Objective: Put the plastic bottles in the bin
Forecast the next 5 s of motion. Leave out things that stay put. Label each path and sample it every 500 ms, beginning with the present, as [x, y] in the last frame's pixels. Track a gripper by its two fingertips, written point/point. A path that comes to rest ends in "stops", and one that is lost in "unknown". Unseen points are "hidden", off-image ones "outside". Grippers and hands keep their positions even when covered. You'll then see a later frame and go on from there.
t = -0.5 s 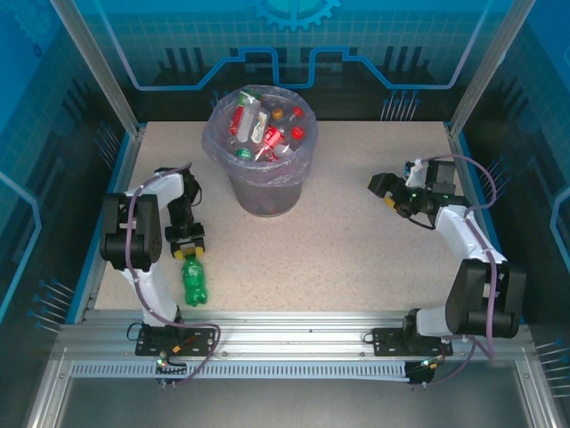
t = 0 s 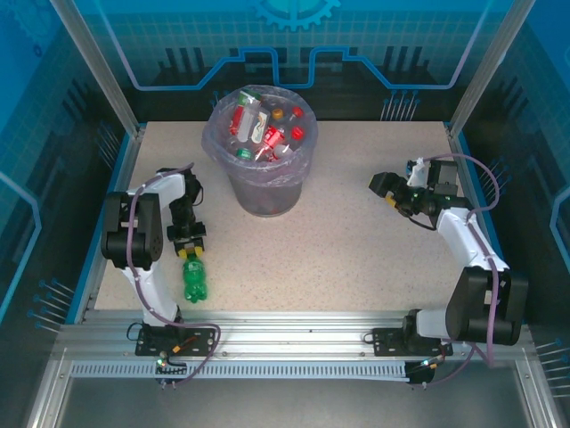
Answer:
green plastic bottle: [194, 276] [206, 227] [217, 177] [229, 128] [233, 137] stops
robot's left gripper: [188, 258]/[197, 256] [184, 222]/[192, 220] [167, 116]/[175, 112] [213, 99]/[220, 96] [222, 109]/[229, 108] [224, 123]/[247, 120] [216, 102]/[247, 97] [156, 163]/[191, 152] [162, 202]/[193, 192] [173, 201]/[203, 195] [178, 206]/[208, 202]
robot's right gripper: [369, 184]/[385, 198] [370, 185]/[386, 198] [373, 184]/[389, 197] [377, 185]/[396, 199] [378, 189]/[396, 203] [378, 190]/[397, 203] [378, 190]/[398, 203] [385, 189]/[412, 199] [380, 215]/[411, 219] [377, 201]/[408, 201] [370, 204]/[400, 201]

